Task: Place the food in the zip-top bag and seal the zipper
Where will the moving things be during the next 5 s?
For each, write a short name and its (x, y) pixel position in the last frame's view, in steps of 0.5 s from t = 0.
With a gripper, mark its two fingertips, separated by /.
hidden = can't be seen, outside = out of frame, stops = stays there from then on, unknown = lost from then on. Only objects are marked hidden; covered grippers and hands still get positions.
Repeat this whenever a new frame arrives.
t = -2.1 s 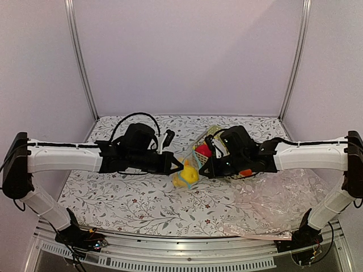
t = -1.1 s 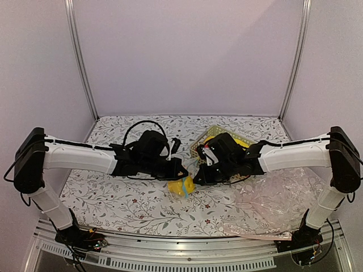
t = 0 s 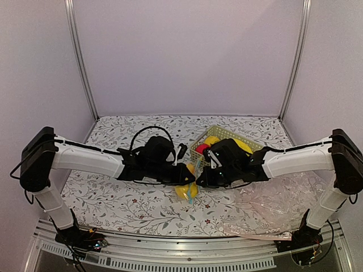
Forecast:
clear zip-top bag with blue zipper: (187, 182) (189, 182) (191, 182) (196, 199) stops
yellow lemon: (187, 190) (192, 189) (197, 188) (203, 205) (205, 208) (205, 208) (205, 207) (205, 207) (206, 202) stops
orange-yellow mango: (185, 178) (184, 179) (184, 181) (189, 197) (191, 201) (191, 201) (189, 201) (185, 205) (187, 210) stops
robot's left gripper: (192, 180)/(195, 180) (177, 167)/(193, 166) (151, 165)/(162, 175) (159, 176)/(166, 188) (171, 176)/(175, 185) (178, 183)/(180, 196) (182, 187)/(183, 193) (182, 193)/(182, 193) (178, 197)/(178, 197) stops
robot's right gripper: (197, 182)/(197, 182) (202, 168)/(203, 168) (200, 173)/(200, 173) (203, 190)/(203, 190) (204, 193)/(204, 193) (204, 193)/(204, 193) (203, 192)/(203, 192) (202, 188)/(204, 188) (205, 175)/(214, 169) (200, 197)/(206, 189) (198, 195)/(202, 189)

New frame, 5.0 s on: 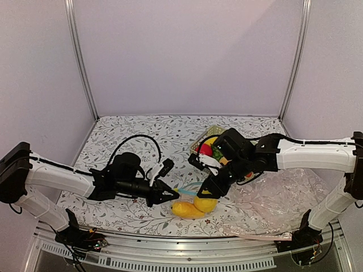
robot's left gripper: (178, 196)/(179, 196) (179, 196)/(179, 197) (169, 191)/(174, 198) (171, 189)/(174, 194) (178, 188)/(179, 192) (181, 190)/(181, 190) (179, 191)/(179, 192) (179, 191)/(179, 191) (185, 196)/(185, 196) stops
robot's right gripper: (198, 196)/(203, 189) (195, 198)/(195, 198) (194, 195)/(194, 195) (194, 196)/(194, 196) (195, 197)/(195, 197) (195, 198)/(195, 198) (196, 197)/(196, 197) (193, 192)/(199, 184) (188, 185)/(193, 177) (184, 192)/(187, 186) (184, 192)/(185, 188)

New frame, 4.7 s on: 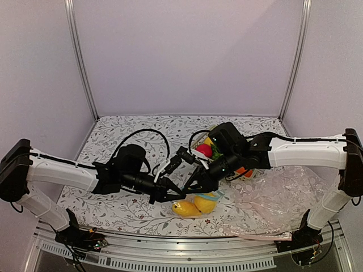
clear zip-top bag with blue zipper: (196, 202) (196, 202) (195, 203) (193, 203) (191, 202) (190, 201) (186, 197) (183, 195) (177, 198) stops
yellow lemon: (205, 202) (205, 203) (205, 205) (204, 207) (202, 207) (200, 206) (196, 203) (193, 202) (185, 204) stops
orange-yellow mango: (187, 209) (186, 208) (184, 208) (181, 207) (179, 205) (178, 204) (174, 202) (171, 200) (167, 199) (165, 202) (165, 203)
robot's left gripper: (185, 197)/(185, 197) (185, 196)/(185, 196) (184, 196)/(184, 196) (181, 193)/(181, 193) (178, 190)/(178, 190) (175, 187)/(175, 187) (169, 181)/(169, 181) (163, 179)/(163, 179) (164, 181)/(164, 181) (164, 184)/(164, 184) (164, 185)/(164, 185)
robot's right gripper: (184, 192)/(185, 188) (184, 192)/(185, 189) (186, 193)/(186, 192) (185, 191)/(186, 190) (186, 190)/(187, 189) (188, 191)/(188, 190) (190, 191)/(191, 190) (190, 188)/(190, 188) (189, 195)/(195, 187) (192, 205)/(202, 193) (191, 206)/(201, 195)

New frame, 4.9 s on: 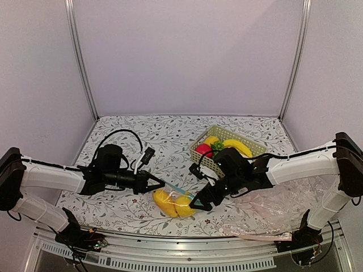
clear zip-top bag with blue zipper: (176, 201) (176, 202) (176, 203) (176, 199) (178, 183) (187, 184) (197, 190) (201, 196) (202, 200) stops
yellow lemon: (185, 206) (185, 207) (184, 207) (184, 206) (184, 190) (193, 190) (204, 196) (209, 200) (211, 204) (213, 205) (215, 201)
orange-yellow mango: (165, 203) (166, 203) (165, 203) (166, 199) (169, 180) (176, 181) (183, 190) (187, 199) (188, 204) stops
robot's left gripper: (164, 184)/(164, 184) (165, 185)/(165, 185) (165, 184)/(165, 185) (157, 175)/(164, 184) (146, 182)/(153, 187) (138, 136)/(145, 148) (175, 162)/(179, 188) (190, 176)/(190, 194) (198, 184)/(198, 195) (200, 191)/(200, 191) (198, 192)/(198, 192)
robot's right gripper: (190, 206)/(201, 195) (192, 207)/(198, 201) (195, 205)/(195, 205) (195, 203)/(195, 203) (196, 193)/(196, 193) (197, 176)/(197, 176) (218, 191)/(218, 191) (222, 196)/(222, 196) (222, 196)/(222, 196) (222, 197)/(223, 196) (225, 185)/(229, 172)

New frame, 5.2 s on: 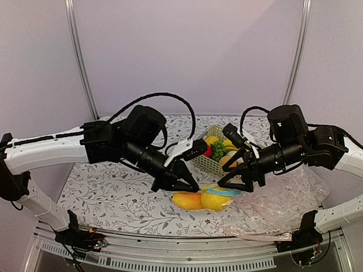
clear zip-top bag with blue zipper: (202, 199) (201, 202) (200, 202) (199, 202) (199, 202) (197, 200) (197, 199) (193, 197) (187, 194) (182, 191) (174, 185)
yellow lemon: (216, 198) (214, 203) (213, 203) (213, 202) (213, 202) (212, 202) (211, 200) (206, 198) (199, 194) (193, 192) (187, 184)
orange-yellow mango: (189, 201) (187, 203) (186, 205) (186, 205) (186, 206) (186, 206) (185, 203) (182, 202) (176, 200) (171, 197) (165, 190)
robot's left gripper: (197, 189)/(197, 189) (196, 191)/(196, 191) (195, 190)/(195, 190) (194, 189)/(194, 189) (194, 189)/(194, 189) (193, 184)/(193, 184) (192, 184)/(192, 184) (186, 178)/(186, 178) (177, 176)/(177, 176) (173, 175)/(173, 175) (169, 175)/(169, 175)
robot's right gripper: (219, 185)/(223, 170) (203, 188)/(206, 177) (202, 191)/(204, 180) (199, 188)/(200, 182) (198, 189)/(199, 183) (196, 188)/(197, 184) (197, 186)/(197, 185) (199, 181)/(200, 180) (204, 182)/(204, 181) (208, 182)/(208, 181) (211, 184)/(215, 176)

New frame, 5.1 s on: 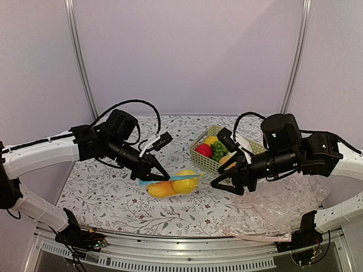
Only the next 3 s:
clear zip-top bag with blue zipper: (172, 184) (177, 193) (176, 189) (165, 182) stops
yellow lemon: (185, 181) (189, 191) (186, 188) (173, 175) stops
orange-yellow mango: (163, 189) (170, 201) (168, 195) (163, 188) stops
robot's left gripper: (168, 178)/(168, 178) (175, 184)/(175, 184) (170, 173)/(177, 174) (152, 150)/(165, 152) (108, 137)/(124, 133) (71, 145)/(89, 137) (68, 149)/(86, 143)
robot's right gripper: (212, 184)/(218, 171) (225, 161)/(243, 152) (235, 152)/(255, 149) (240, 146)/(262, 145) (253, 141)/(274, 143) (283, 143)/(300, 151) (287, 144)/(304, 150)

